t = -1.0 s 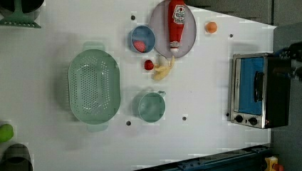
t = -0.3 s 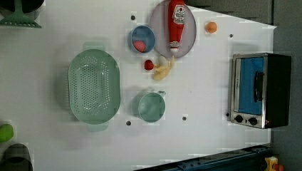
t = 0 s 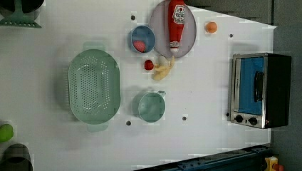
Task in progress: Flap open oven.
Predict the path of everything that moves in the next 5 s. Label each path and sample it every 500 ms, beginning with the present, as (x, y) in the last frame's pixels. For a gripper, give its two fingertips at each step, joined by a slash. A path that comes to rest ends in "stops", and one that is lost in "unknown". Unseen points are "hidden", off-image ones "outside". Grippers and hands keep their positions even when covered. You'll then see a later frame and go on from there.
blue oven door with black handle: (250, 86) (250, 86) (250, 86) (250, 86) (250, 86) (250, 86) (249, 86) (243, 86) (234, 85) (225, 85) (225, 85)
black robot gripper: outside (285, 112)/(285, 110) (287, 100)/(287, 97) (281, 91)/(281, 88) (268, 90)/(268, 87) (260, 90)/(260, 88) (254, 89)/(254, 86) (242, 88)/(242, 85) (226, 87)/(226, 84) (215, 86)/(215, 84) (215, 84)/(215, 81)

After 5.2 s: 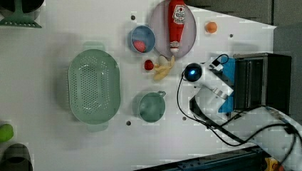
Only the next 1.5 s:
black robot gripper: (215, 83)/(215, 80) (206, 66)/(206, 63) (232, 63)/(233, 59) (252, 71)/(252, 67)

